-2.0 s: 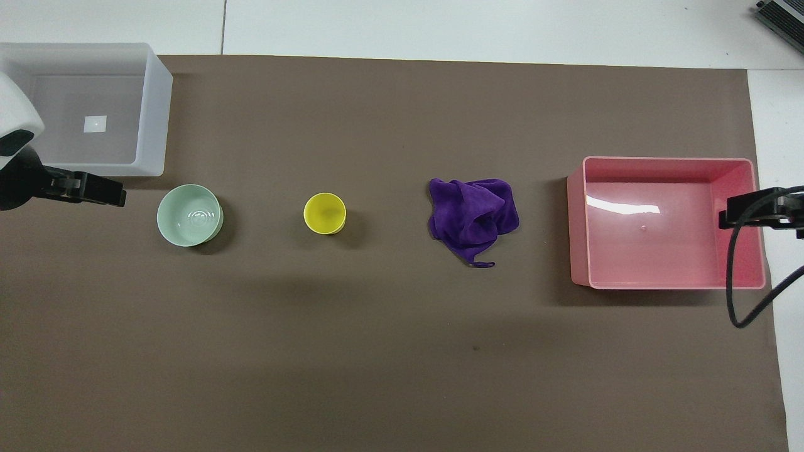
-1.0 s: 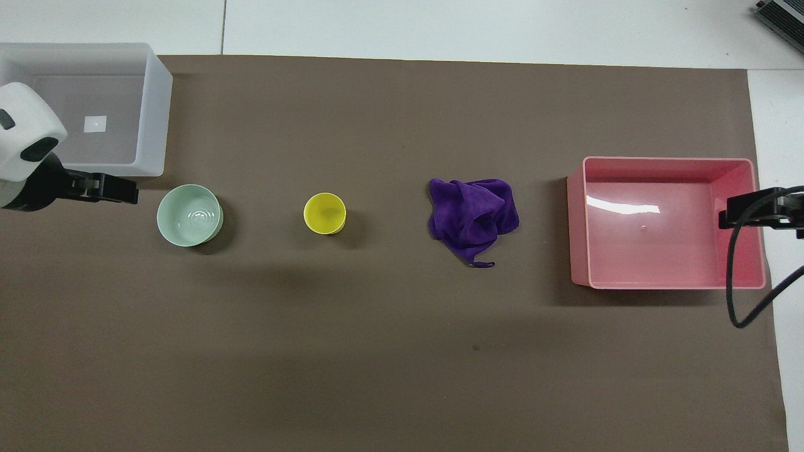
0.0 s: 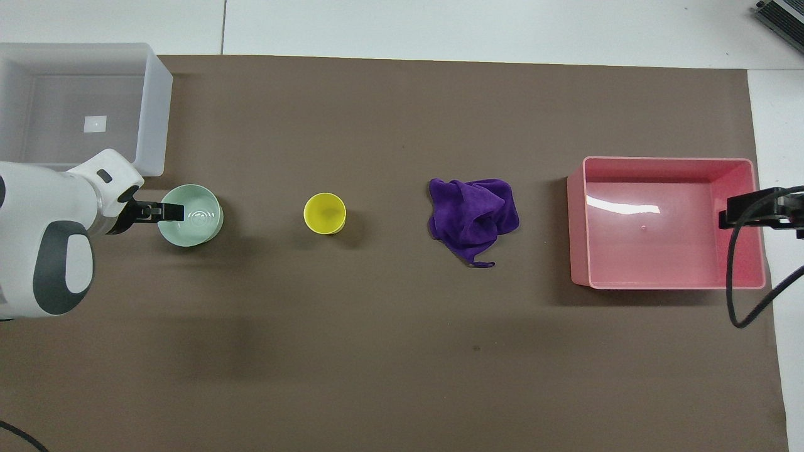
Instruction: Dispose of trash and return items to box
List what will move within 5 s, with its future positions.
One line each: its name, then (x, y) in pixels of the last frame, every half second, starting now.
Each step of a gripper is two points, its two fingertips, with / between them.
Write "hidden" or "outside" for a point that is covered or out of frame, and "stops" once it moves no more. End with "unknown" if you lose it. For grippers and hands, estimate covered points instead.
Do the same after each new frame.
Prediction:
pale green bowl: (190, 216) (190, 216) (194, 215) (160, 185) (99, 136) (90, 103) (86, 102) (87, 108) stops
purple cloth: (472, 218) (472, 218) (472, 218) (472, 218) (472, 218) (472, 218) (472, 218) (473, 217) (493, 208) (541, 202) (661, 203)
robot's left gripper: (180, 210)/(133, 210) (177, 214)/(156, 214) (162, 208)/(161, 208) (110, 170)/(109, 170) (49, 126)/(48, 126) (52, 104)/(51, 104) (59, 109)/(58, 109) (57, 100)/(35, 107) (96, 92)/(52, 99) (226, 152)/(179, 151) (301, 195)/(260, 191)
robot's right gripper: (797, 230)/(725, 221) (797, 230)/(725, 221) (797, 230)/(725, 221) (741, 208)/(674, 205) (600, 189)/(545, 189) (531, 190)/(483, 191) (509, 201)/(468, 203) (489, 207)/(484, 207) (503, 196)/(500, 196) (562, 193)/(558, 193) (691, 192)/(688, 192)

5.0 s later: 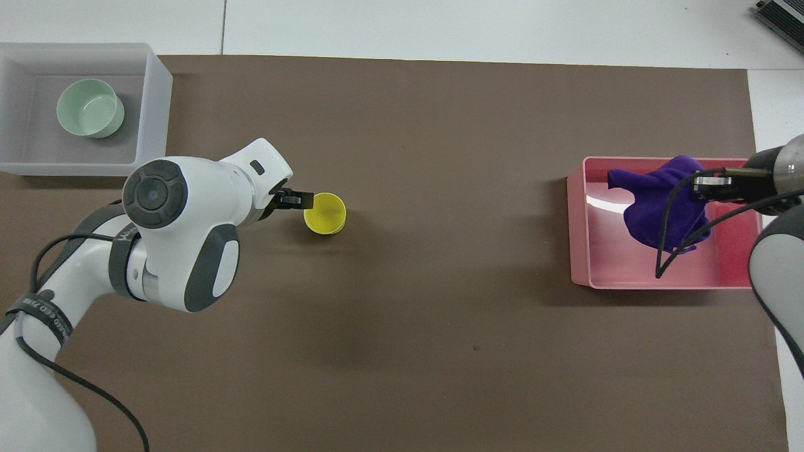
yellow cup: (325, 213) (325, 213) (300, 189) (231, 157) (175, 137) (91, 108) (72, 107) (79, 110) stops
purple cloth: (663, 203) (684, 217) (646, 231) stops
robot's left gripper: (303, 195)/(262, 192) (319, 214)/(306, 212) (285, 187)/(283, 187) (165, 136)/(163, 136) (51, 105)/(50, 106) (38, 102)/(37, 102) (49, 107)/(48, 107) (62, 110)/(60, 110) (67, 99)/(29, 106) (95, 109)/(39, 108) (81, 150)/(18, 146)
robot's right gripper: (693, 193)/(689, 193) (700, 218)/(697, 218) (670, 227)/(666, 227) (686, 224)/(651, 221) (732, 208)/(676, 204) (733, 206)/(671, 197) (793, 217)/(721, 205) (801, 222)/(728, 212) (795, 225)/(723, 215) (789, 231)/(718, 222) (788, 230)/(717, 221)

